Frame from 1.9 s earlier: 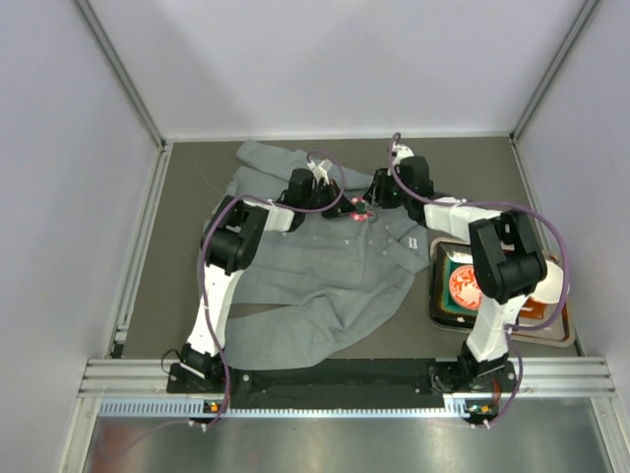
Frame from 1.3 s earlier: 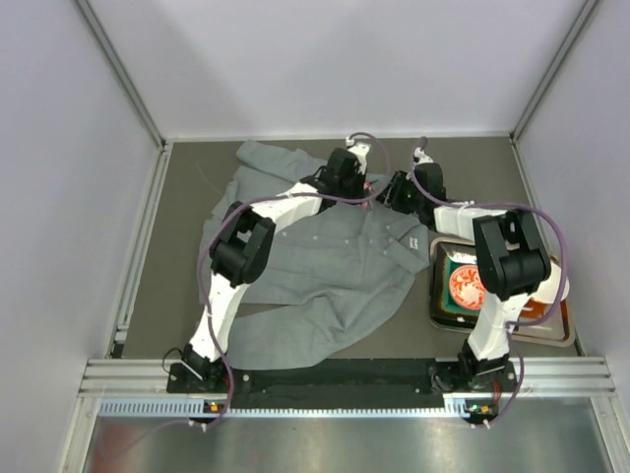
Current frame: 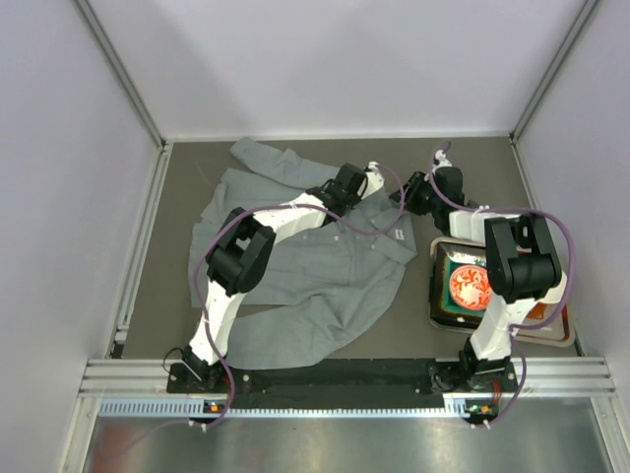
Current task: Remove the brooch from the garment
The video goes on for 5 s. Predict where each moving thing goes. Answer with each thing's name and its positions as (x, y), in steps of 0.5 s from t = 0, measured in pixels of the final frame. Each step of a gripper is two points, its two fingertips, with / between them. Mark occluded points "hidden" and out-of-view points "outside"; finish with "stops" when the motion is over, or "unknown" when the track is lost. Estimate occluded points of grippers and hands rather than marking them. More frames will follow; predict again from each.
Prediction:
pink and green flower brooch: hidden hidden hidden (338, 212) (343, 214) (348, 220) (352, 226) (355, 234) (356, 239) (359, 239) (365, 242)
robot's left gripper: (334, 198)/(334, 198) (330, 200)/(330, 200) (327, 194)/(327, 194) (337, 217)/(337, 217) (340, 215)/(340, 215) (348, 222)/(348, 222) (351, 226)/(351, 226) (354, 234)/(354, 234) (354, 240)/(354, 240) (360, 237)/(360, 237) (362, 244)/(362, 244)
robot's right gripper: (391, 197)/(397, 200) (372, 205)/(377, 207) (387, 200)/(395, 203) (372, 243)/(379, 242) (351, 256)/(353, 256) (350, 247)/(352, 248) (351, 239)/(352, 239) (348, 229)/(351, 230) (363, 217)/(374, 216) (367, 238)/(384, 237) (370, 258)/(375, 253)

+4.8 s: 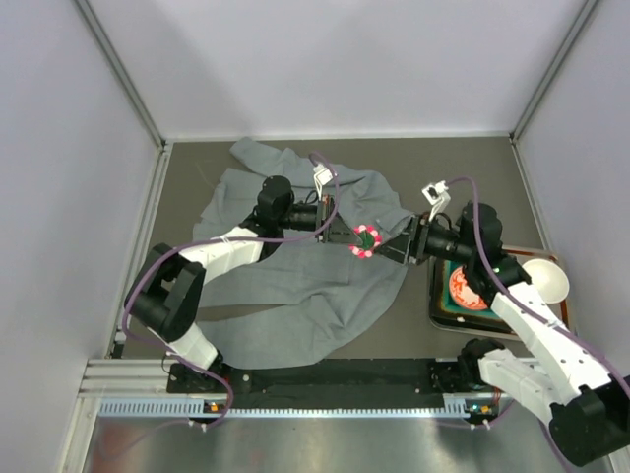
pink and green flower brooch: (365, 240) (366, 246) (369, 254) (370, 257) (371, 257) (373, 255) (374, 254) (375, 253) (376, 252) stops
robot's left gripper: (363, 241)/(363, 241) (363, 246)/(363, 246) (367, 253)/(367, 253) (369, 257)/(369, 257) (369, 257)/(369, 257) (371, 255)/(371, 255) (372, 253)/(372, 253) (371, 251)/(371, 251) (366, 240)/(371, 240) (368, 242)/(377, 242) (371, 239)/(378, 238)
robot's right gripper: (374, 248)/(383, 245) (367, 258)/(368, 255) (368, 249)/(368, 247) (369, 253)/(368, 249) (375, 257)/(374, 256) (376, 257)/(376, 256) (381, 256)/(380, 255) (382, 256)/(382, 256) stops

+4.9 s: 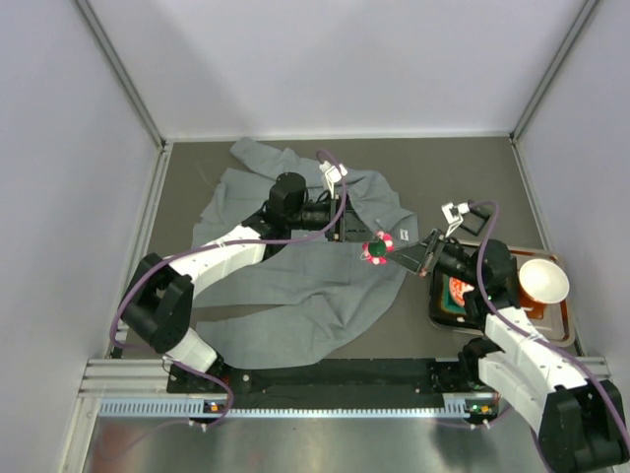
robot's left gripper: (371, 239)/(378, 238) (376, 240)/(380, 240) (377, 240)/(380, 239) (378, 239)/(379, 238) (381, 247)/(381, 247) (381, 248)/(382, 249) (379, 243)/(379, 244) (378, 245)/(378, 246) (377, 248)/(378, 249) stops

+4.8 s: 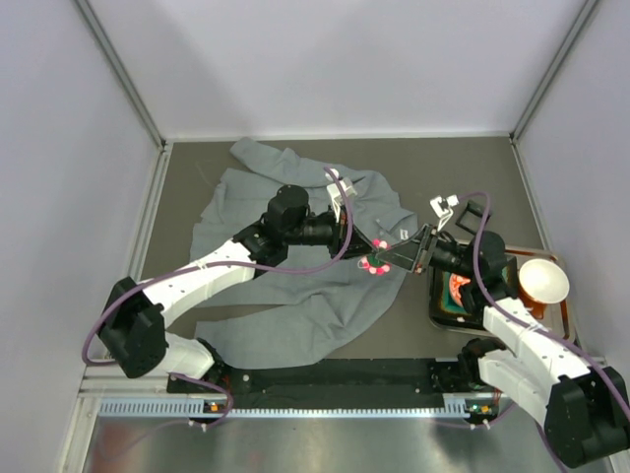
robot's left gripper: (376, 249)/(377, 251) (376, 251)/(376, 252) (375, 251)/(375, 253) (375, 252)/(375, 253) (374, 253)/(375, 255) (375, 252)/(375, 254) (366, 243)/(366, 244) (366, 243)/(367, 243) (366, 244)/(366, 245) (366, 244)/(366, 245) (357, 238)/(360, 240)

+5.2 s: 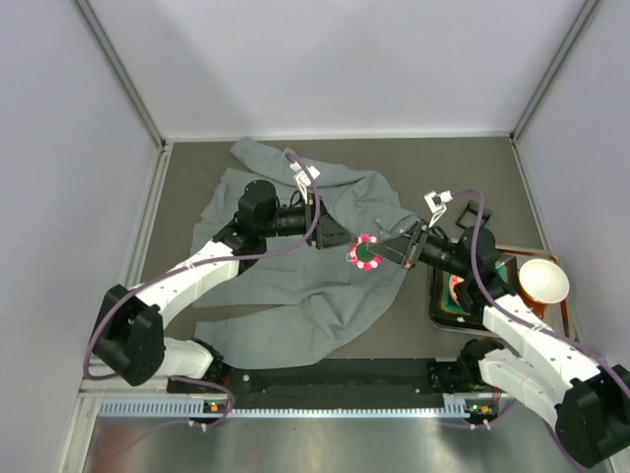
robot's left gripper: (351, 234)/(358, 239) (357, 244)/(368, 253) (365, 242)/(370, 246) (367, 243)/(371, 245) (368, 241)/(370, 243) (369, 242)/(372, 243) (370, 246)/(372, 247) (373, 249)/(376, 251) (371, 249)/(377, 254) (365, 251)/(373, 257) (365, 250)/(373, 256)

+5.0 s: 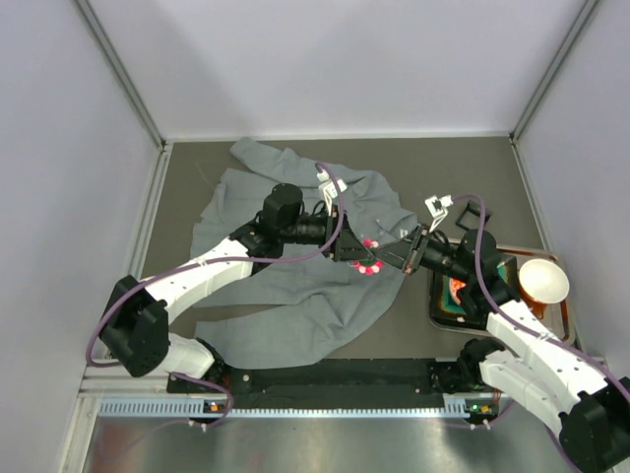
pink and green flower brooch: (368, 257) (368, 256) (368, 256) (368, 256) (368, 258) (368, 262) (367, 270) (366, 274) stops
robot's left gripper: (365, 250)/(373, 256) (367, 252)/(372, 255) (367, 251)/(370, 254) (367, 252)/(369, 253) (367, 254)/(369, 256) (368, 259)/(369, 260) (368, 267)/(369, 268) (368, 272)/(368, 272) stops
robot's right gripper: (370, 250)/(370, 250) (370, 250)/(370, 250) (370, 250)/(370, 250) (370, 250)/(370, 250) (369, 252)/(369, 251) (369, 256)/(369, 255) (368, 262)/(368, 262) (366, 267)/(366, 267) stops

